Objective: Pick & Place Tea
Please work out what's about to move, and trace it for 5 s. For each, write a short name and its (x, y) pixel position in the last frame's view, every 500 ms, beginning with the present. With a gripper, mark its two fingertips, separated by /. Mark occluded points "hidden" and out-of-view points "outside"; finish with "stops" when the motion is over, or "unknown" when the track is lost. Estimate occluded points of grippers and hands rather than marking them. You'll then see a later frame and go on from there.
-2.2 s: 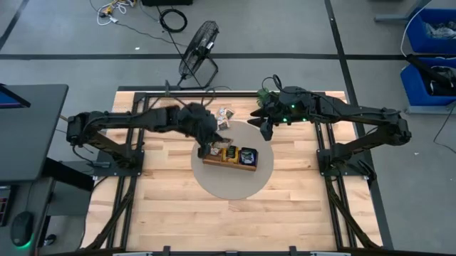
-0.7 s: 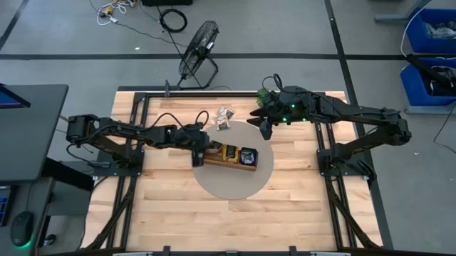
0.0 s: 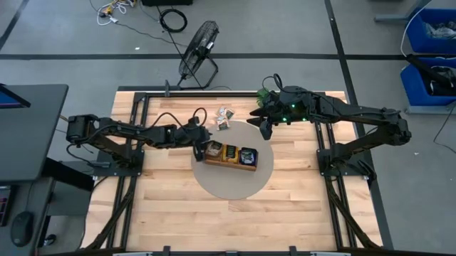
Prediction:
robot's left gripper: (212, 135)/(214, 141) (213, 113)/(217, 119) (215, 95)/(223, 102) (215, 109)/(225, 116) (213, 117)/(224, 121) (216, 121)/(226, 124) (217, 121)/(219, 122) (217, 121)/(217, 121) (218, 113)/(218, 113) (216, 110)/(220, 113) (213, 116)/(225, 122)
robot's right gripper: (247, 121)/(250, 115) (247, 121)/(250, 115) (246, 121)/(249, 114) (246, 130)/(248, 123) stops

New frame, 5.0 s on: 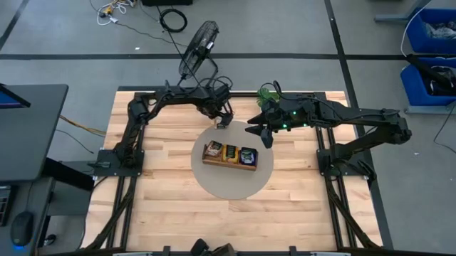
pinkish-brown tea packet: (220, 123) (220, 121) (220, 118) (220, 114) (221, 102) (229, 89) (238, 78) (242, 78) stops
robot's left gripper: (213, 116)/(225, 122) (213, 116)/(224, 122) (213, 121)/(219, 124) (216, 117)/(218, 118) (219, 107)/(220, 108) (229, 82)/(229, 82) (238, 80)/(239, 80) (242, 78)/(242, 79) stops
robot's right gripper: (245, 130)/(247, 123) (245, 130)/(247, 123) (245, 130)/(248, 123) (246, 130)/(248, 123) (246, 128)/(248, 121) (247, 110)/(252, 104) (244, 93)/(251, 86) (242, 90)/(248, 83) (239, 90)/(243, 84) (238, 88)/(240, 84) (239, 86)/(239, 86)

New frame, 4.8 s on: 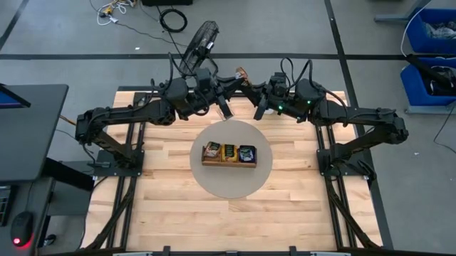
pinkish-brown tea packet: (243, 77) (245, 78) (247, 99) (244, 120) (236, 129) (235, 131) (234, 132) (234, 132) (234, 128) (230, 109) (226, 89)
robot's left gripper: (243, 78)/(243, 79) (241, 78)/(242, 80) (229, 76)/(232, 81) (215, 87)/(218, 97) (232, 117)/(233, 131) (241, 124)/(241, 137) (243, 126)/(243, 133) (242, 129)/(242, 129) (242, 125)/(242, 125) (223, 74)/(223, 74) (223, 78)/(223, 78)
robot's right gripper: (239, 86)/(239, 85) (241, 86)/(241, 86) (245, 100)/(245, 100) (248, 124)/(248, 124) (241, 135)/(241, 135) (240, 137)/(240, 137) (240, 137)/(240, 137) (240, 136)/(240, 136) (240, 138)/(241, 135) (247, 115)/(249, 106) (251, 89)/(253, 79)

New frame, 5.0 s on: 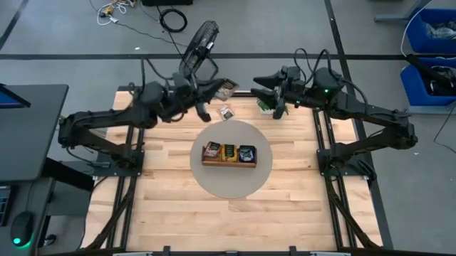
pinkish-brown tea packet: (226, 89) (209, 87) (211, 90) (214, 92) (219, 94) (224, 99) (230, 116) (230, 124) (229, 129) (228, 132) (218, 132)
robot's left gripper: (223, 78)/(223, 78) (203, 78)/(203, 78) (204, 80)/(204, 80) (208, 82)/(208, 82) (210, 83)/(210, 83) (208, 83)/(208, 87) (210, 98)/(213, 109) (217, 110)/(218, 123) (225, 124)/(224, 132) (225, 127)/(225, 128) (215, 128)/(215, 128)
robot's right gripper: (251, 89)/(253, 79) (237, 96)/(238, 89) (220, 98)/(220, 92) (221, 93)/(221, 89) (221, 93)/(221, 92) (232, 96)/(232, 96) (236, 113)/(236, 113) (233, 121)/(233, 121) (232, 125)/(232, 125) (232, 127)/(232, 127) (232, 127)/(233, 121)

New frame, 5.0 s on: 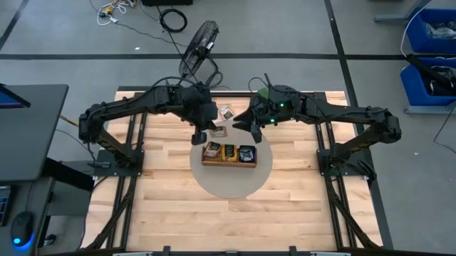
pinkish-brown tea packet: (218, 132) (214, 148) stops
robot's left gripper: (215, 128)/(215, 128) (213, 143)/(213, 143) (210, 147)/(210, 147) (210, 146)/(210, 146) (210, 148)/(210, 148) (215, 141)/(215, 144) (213, 137)/(213, 142) (215, 104)/(219, 110) (217, 94)/(222, 105) (216, 101)/(222, 109) (217, 106)/(222, 114)
robot's right gripper: (232, 127)/(233, 121) (233, 124)/(235, 117) (233, 124)/(235, 117) (233, 124)/(235, 117) (233, 124)/(235, 117) (234, 124)/(235, 117) (234, 124)/(235, 117) (234, 125)/(235, 118) (238, 132)/(238, 125) (241, 130)/(241, 123) (241, 129)/(241, 122)

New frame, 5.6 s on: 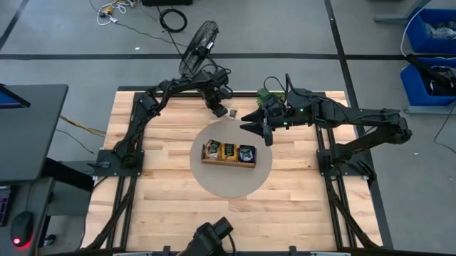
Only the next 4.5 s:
robot's left gripper: (217, 114)/(220, 118) (222, 112)/(224, 113) (229, 99)/(236, 104) (228, 106)/(238, 109) (228, 107)/(238, 108) (231, 106)/(239, 108) (232, 106)/(238, 108) (233, 107)/(239, 107) (239, 103)/(239, 103) (223, 99)/(226, 102)
robot's right gripper: (240, 127)/(241, 120) (240, 127)/(241, 120) (240, 127)/(241, 120) (241, 129)/(242, 122) (243, 134)/(244, 126) stops

